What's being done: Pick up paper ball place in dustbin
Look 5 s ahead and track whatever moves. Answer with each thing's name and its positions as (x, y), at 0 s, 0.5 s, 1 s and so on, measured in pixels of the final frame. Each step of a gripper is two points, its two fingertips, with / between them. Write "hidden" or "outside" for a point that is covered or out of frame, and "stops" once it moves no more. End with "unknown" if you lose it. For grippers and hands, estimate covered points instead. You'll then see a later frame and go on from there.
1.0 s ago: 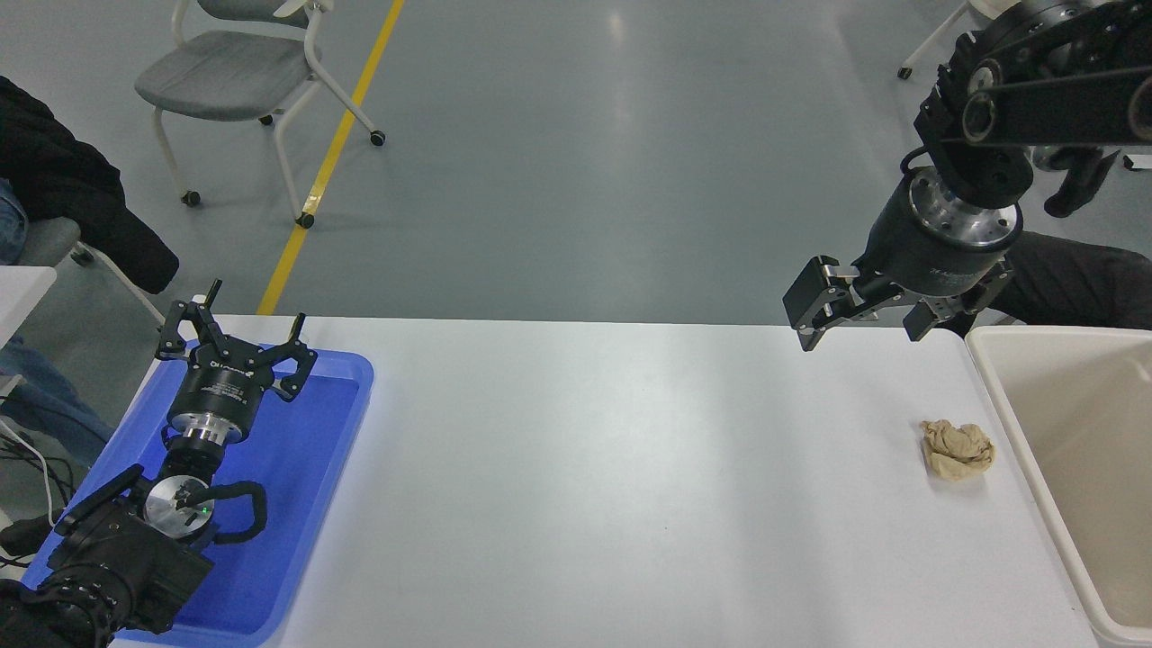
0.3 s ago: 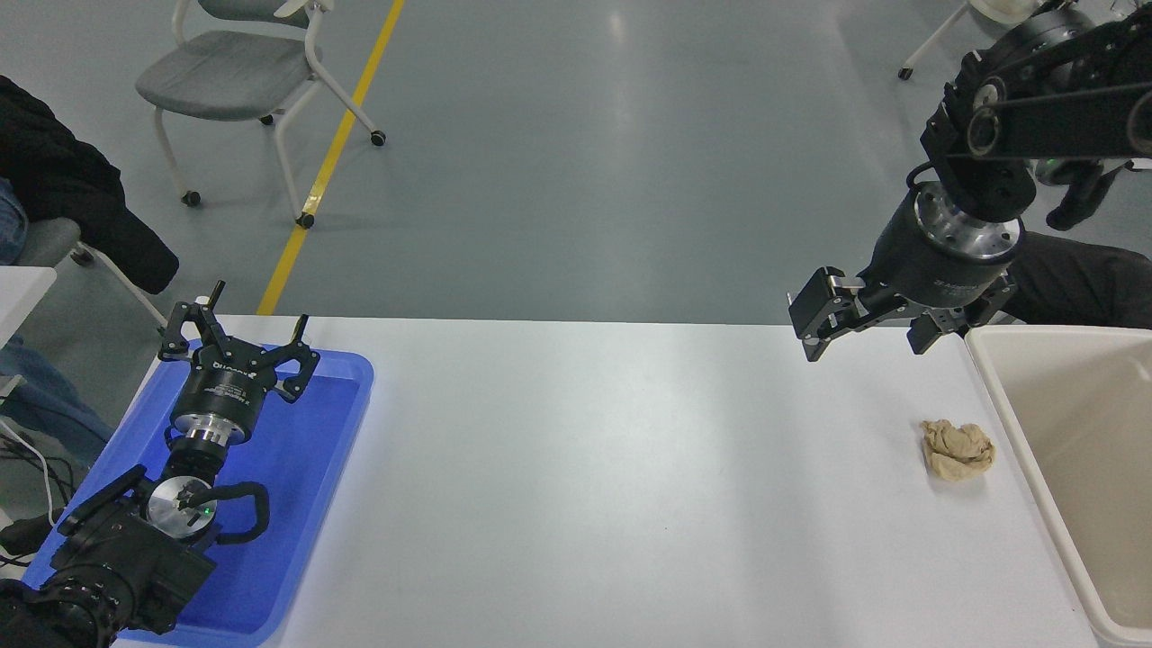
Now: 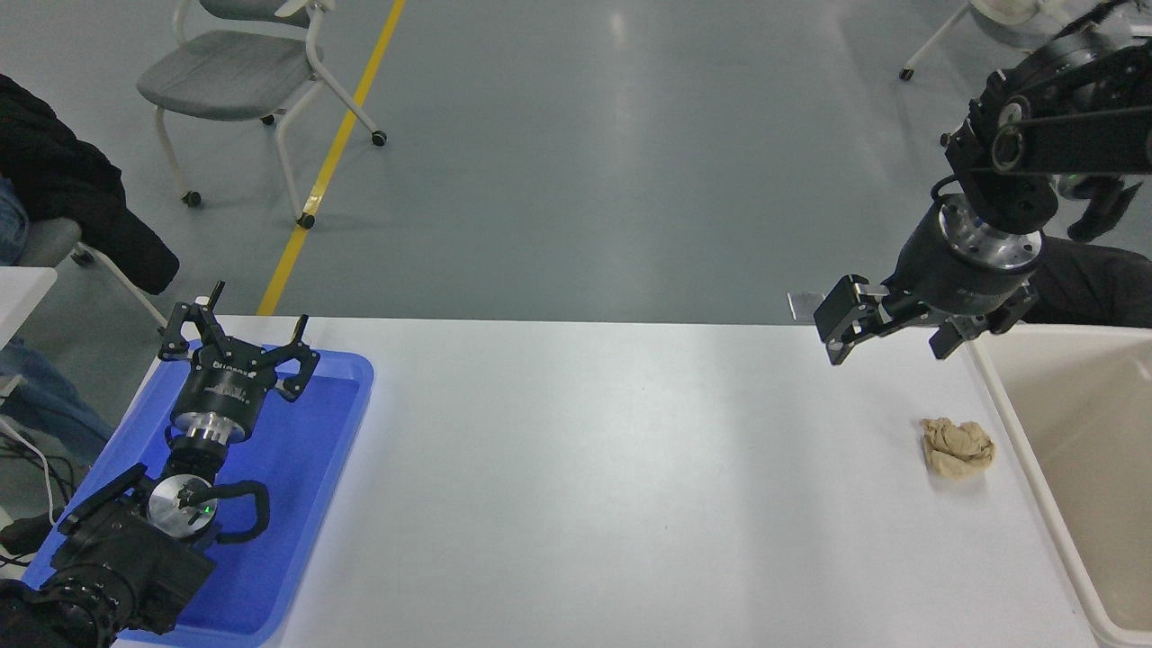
crumpled brown paper ball: (958, 450) (958, 450) (958, 450) (958, 450) (949, 450) (941, 450) (944, 403) (990, 324) (1017, 303) (1083, 310) (1150, 335)
robot's right gripper: (841, 359)/(937, 356) (935, 354)/(1024, 354) (968, 403)/(1050, 409) (951, 426)/(1027, 443) (932, 451)/(973, 465) (941, 464)/(941, 464) (944, 420)/(944, 420) (1001, 335)/(1001, 335) (1024, 313)/(1024, 313) (1105, 324)/(1105, 324) outside

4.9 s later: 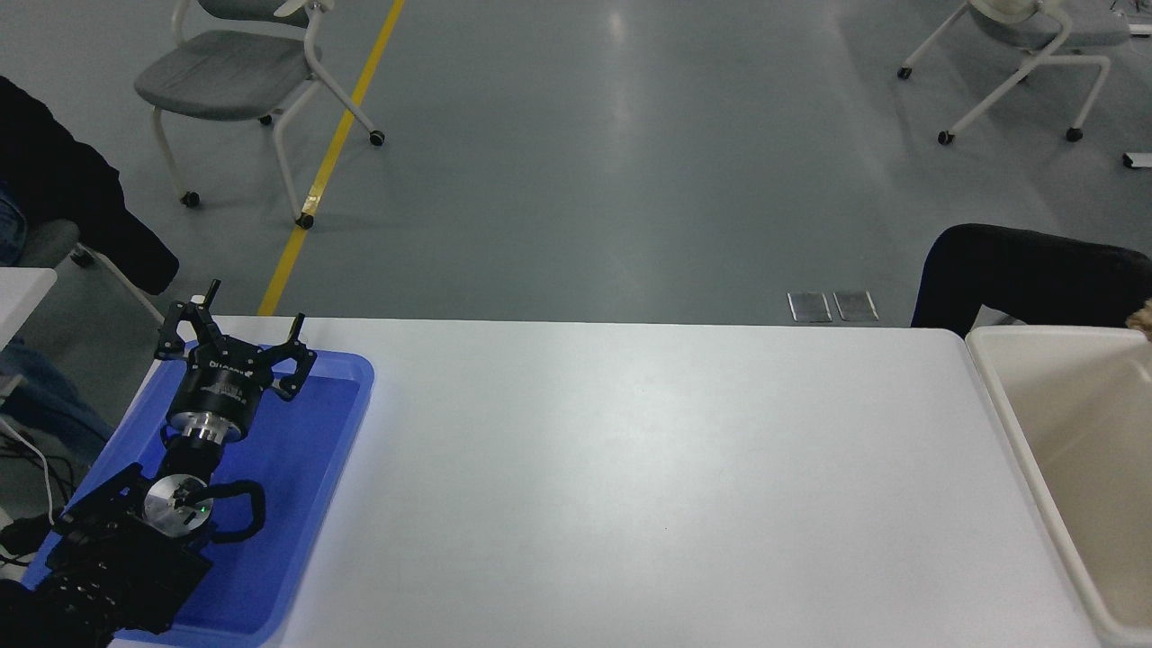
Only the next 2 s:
crumpled brown paper ball: (1150, 335) hidden (1132, 437) (1091, 472) hidden
robot's right gripper: outside outside (1146, 456)/(1146, 456) (1092, 445)/outside (1087, 409)/(1149, 466)

